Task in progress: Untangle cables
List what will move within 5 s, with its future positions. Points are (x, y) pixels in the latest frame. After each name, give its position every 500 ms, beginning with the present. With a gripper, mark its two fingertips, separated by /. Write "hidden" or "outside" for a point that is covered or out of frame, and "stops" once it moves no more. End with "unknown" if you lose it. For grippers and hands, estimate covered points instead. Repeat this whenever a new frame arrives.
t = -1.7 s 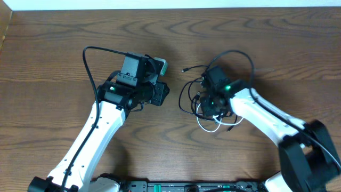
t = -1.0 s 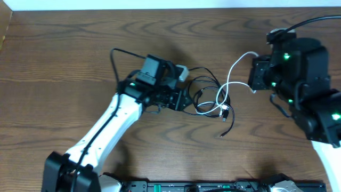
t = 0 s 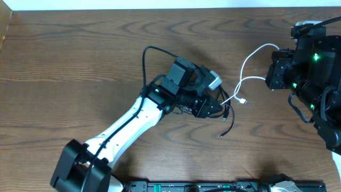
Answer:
white cable: (253, 71) (250, 75) (236, 72) (220, 67) (213, 81) (209, 85) (207, 84) (205, 81) (222, 76) (270, 66) (317, 56)
robot's left gripper: (216, 102)/(223, 109) (219, 109)/(220, 109) (207, 87)/(208, 87) (192, 76)/(192, 76) (191, 76)/(192, 76) (190, 77)/(191, 78) (188, 75)/(188, 75) (187, 74)/(189, 75) (183, 80)/(189, 84) (181, 83)/(187, 88) (181, 85)/(186, 90)
robot's right gripper: (275, 54)/(275, 54) (274, 57)/(274, 57) (269, 60)/(269, 60) (255, 66)/(273, 65) (238, 71)/(264, 63) (222, 82)/(240, 67) (210, 94)/(223, 79) (210, 85)/(210, 85) (222, 66)/(222, 66) (284, 34)/(284, 34) outside

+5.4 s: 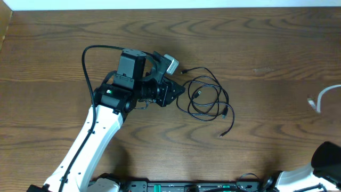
robot's left gripper: (178, 85)/(184, 89) (175, 83)/(182, 87) (175, 83)/(182, 87) (175, 83)/(182, 87) (175, 83)/(182, 87) (175, 85)/(181, 89) (171, 92)/(178, 95) (169, 91)/(176, 95) (167, 91)/(175, 94) stops
robot's right gripper: outside outside outside outside outside outside outside (264, 75)/(289, 77) (224, 90)/(246, 85) (211, 93)/(231, 88) (214, 92)/(233, 90)

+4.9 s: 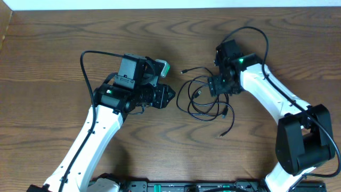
black cable: (204, 94) (204, 94) (204, 95) (209, 96) (224, 94) (231, 87) (232, 84) (233, 83) (234, 81) (222, 82) (202, 85)
black cable: (209, 105) (209, 105) (208, 105) (213, 105) (225, 106) (228, 107) (228, 107) (228, 107) (228, 107) (222, 108) (212, 109)
robot's left gripper: (166, 91)/(175, 94) (166, 91)/(175, 94) (166, 91)/(175, 94) (165, 92)/(174, 95) (171, 95)/(182, 99) (203, 103)/(211, 111) (222, 95)/(227, 105) (225, 91)/(230, 101) (227, 92)/(227, 93) (226, 95)/(227, 96) (206, 72)/(206, 73)
robot's right gripper: (213, 90)/(233, 87) (215, 98)/(232, 96) (213, 96)/(225, 94) (226, 100)/(226, 100) (240, 77)/(240, 77) (244, 62)/(244, 62) (243, 60)/(243, 60) (245, 50)/(245, 50) (243, 50)/(243, 50) (262, 56)/(262, 56) (245, 66)/(270, 67)

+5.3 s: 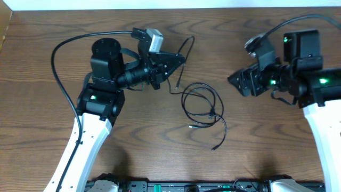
black cable: (190, 86) (189, 87) (189, 87) (193, 87) (207, 89) (226, 84) (244, 66) (246, 47) (273, 65) (323, 72) (331, 87)
black cable: (206, 109) (204, 109) (204, 109) (204, 109) (205, 110) (208, 110) (213, 110) (216, 109) stops
robot's left gripper: (183, 58)/(184, 58) (182, 57)/(183, 58) (182, 57)/(183, 58) (182, 58)/(182, 59) (180, 56)/(182, 58) (179, 69)/(180, 70) (177, 81)/(179, 83) (181, 88)/(182, 89) (181, 88)/(183, 90) (181, 88)/(183, 90) (180, 92)/(182, 94)
robot's right gripper: (229, 80)/(246, 71) (193, 105)/(202, 90) (171, 105)/(179, 90) (171, 96)/(171, 96) (194, 97)/(194, 97) (225, 78)/(225, 78) (245, 45)/(245, 45) (235, 21)/(235, 21) (288, 28)/(288, 28) outside outside

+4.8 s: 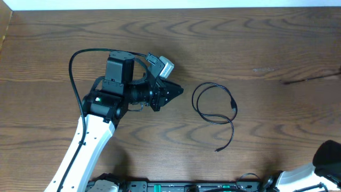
black cable: (325, 77) (338, 97) (339, 97) (335, 102) (337, 99) stops
robot's left gripper: (181, 88)/(183, 90) (180, 93)/(182, 94) (180, 93)/(182, 94) (180, 93)/(182, 94) (180, 92)/(182, 94) (180, 92)/(182, 94) (180, 92)/(182, 94) (180, 92)/(182, 94) (180, 93)/(182, 95) (176, 90)/(183, 97) (159, 85)/(174, 95)
robot's right gripper: outside outside outside outside outside outside outside outside outside outside (318, 42)/outside

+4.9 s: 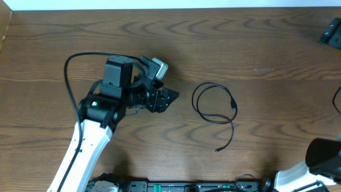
black cable: (216, 109) (216, 109) (216, 109) (216, 109) (216, 109) (216, 109) (216, 109) (216, 109) (218, 109) (222, 109) (225, 108)
robot's left gripper: (164, 84)/(178, 94) (148, 87)/(166, 96) (134, 84)/(154, 88) (123, 90)/(144, 90) (125, 93)/(146, 90) (128, 94)/(148, 91) (127, 94)/(149, 91) (130, 94)/(152, 93) (130, 94)/(152, 93) (130, 94)/(152, 93) (134, 95)/(160, 96)
robot's right gripper: (325, 38)/outside (288, 71)/(318, 80) (237, 90)/(263, 79) (216, 98)/(234, 85) (204, 105)/(219, 90) (204, 110)/(219, 96) (200, 123)/(216, 108) (198, 128)/(211, 115) (199, 127)/(210, 117) (202, 121)/(202, 121) (214, 96)/(214, 96)

